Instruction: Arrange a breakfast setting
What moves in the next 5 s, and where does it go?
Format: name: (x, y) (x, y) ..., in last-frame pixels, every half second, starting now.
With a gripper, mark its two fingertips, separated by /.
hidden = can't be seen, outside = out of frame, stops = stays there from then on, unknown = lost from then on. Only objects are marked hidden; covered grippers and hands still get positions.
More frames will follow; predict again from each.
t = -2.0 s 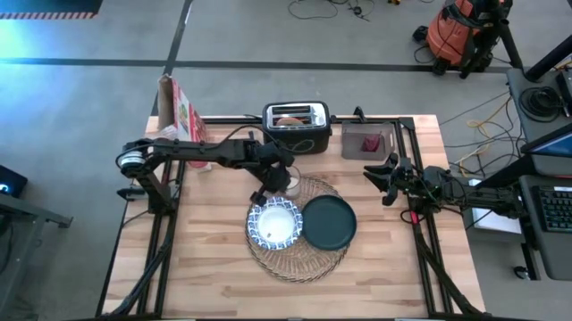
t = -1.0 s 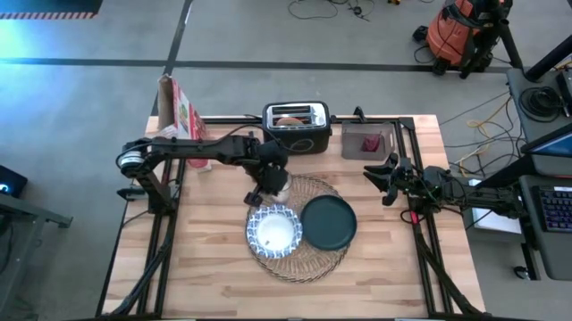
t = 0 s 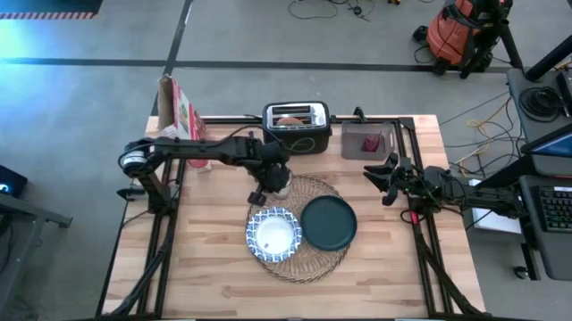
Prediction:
robot's left gripper: (279, 190)/(279, 192) (281, 187)/(280, 191) (275, 179)/(274, 183) (248, 160)/(253, 169) (220, 163)/(231, 170) (202, 173)/(215, 176) (189, 169)/(203, 168) (184, 161)/(200, 158) (188, 150)/(204, 147) (191, 148)/(196, 147) (196, 145)/(196, 145)

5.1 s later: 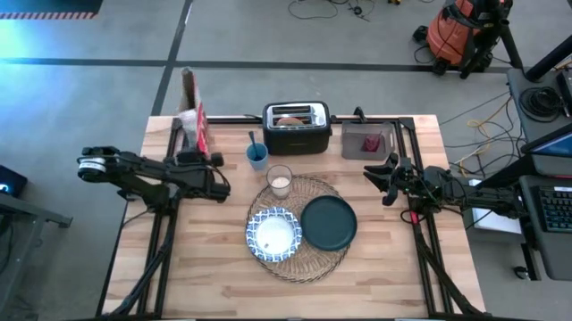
red and white cereal box: (194, 118) (196, 113) (198, 108) (202, 106) (217, 116) (227, 148) (235, 195) (242, 246) (245, 254) (230, 245) (218, 240)
robot's left gripper: (197, 143)/(197, 143) (203, 131)/(203, 131) (197, 124)/(197, 124) (193, 115)/(193, 115) (199, 124)/(199, 124) (206, 148)/(206, 148) (220, 190)/(220, 190) (230, 242)/(230, 242) (232, 259)/(232, 259) (212, 251)/(212, 251) (201, 244)/(201, 244)

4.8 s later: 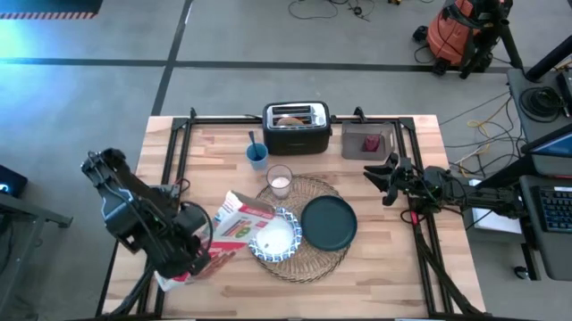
red and white cereal box: (215, 242) (222, 237) (229, 232) (229, 237) (224, 244) (224, 246) (226, 245) (221, 249) (213, 257) (216, 260) (222, 261)
robot's left gripper: (202, 247)/(202, 247) (202, 246)/(202, 246) (211, 242)/(211, 242) (211, 249)/(211, 249) (202, 264)/(202, 264) (204, 263)/(205, 265) (207, 261)/(207, 261) (200, 264)/(200, 264) (193, 263)/(193, 263) (198, 262)/(198, 262) (204, 260)/(204, 260)

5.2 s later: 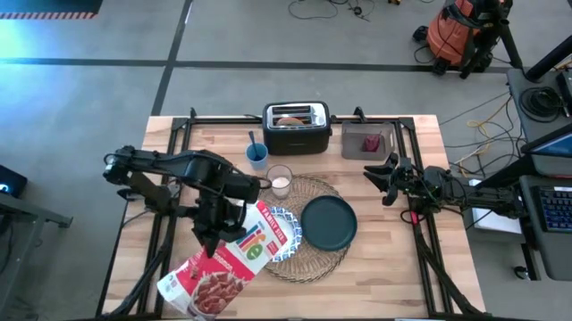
robot's left gripper: (209, 258)/(209, 258) (212, 254)/(212, 254) (218, 244)/(218, 244) (220, 245)/(220, 245) (221, 246)/(221, 246) (223, 248)/(223, 248) (226, 251)/(226, 251) (227, 253)/(227, 253) (228, 253)/(228, 253) (225, 257)/(225, 257) (219, 258)/(219, 258)

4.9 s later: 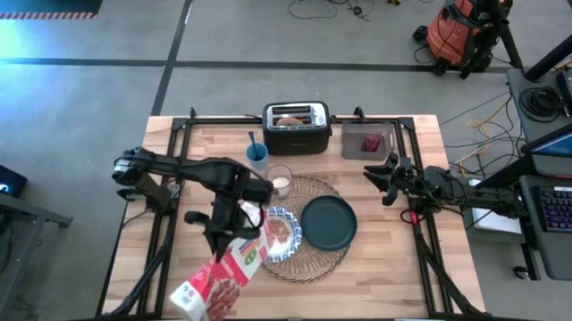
red and white cereal box: (223, 268) (228, 264) (233, 259) (234, 260) (236, 261) (241, 263) (242, 262) (240, 261) (233, 262) (234, 261) (241, 254)
robot's left gripper: (217, 262)/(217, 262) (225, 247)/(225, 247) (231, 247)/(231, 247) (232, 247)/(232, 247) (233, 250)/(233, 250) (236, 252)/(236, 252) (236, 254)/(236, 254) (231, 255)/(231, 255) stops

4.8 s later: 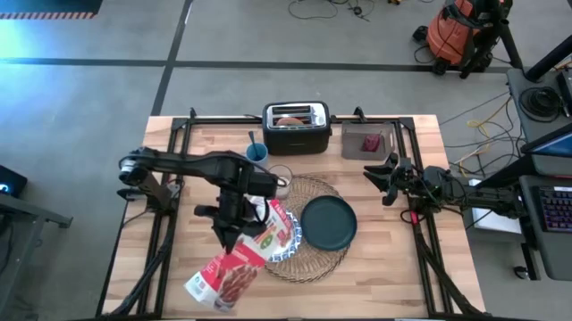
red and white cereal box: (237, 255) (248, 251) (264, 238) (251, 233) (238, 227) (229, 223) (233, 222) (235, 225) (237, 230) stops
robot's left gripper: (227, 254)/(227, 254) (226, 257)/(226, 257) (232, 246)/(232, 246) (241, 231)/(241, 231) (227, 221)/(227, 221) (213, 217)/(213, 217) (215, 217)/(215, 217) (218, 227)/(218, 227) (220, 231)/(220, 231) stops
robot's right gripper: (363, 174)/(364, 169) (363, 174)/(364, 169) (363, 174)/(364, 169) (363, 174)/(364, 169) (363, 174)/(364, 169) (363, 174)/(364, 169) (363, 174)/(364, 169) (363, 174)/(364, 169) (363, 174)/(364, 171) (368, 176)/(366, 172) (347, 185)/(347, 181)

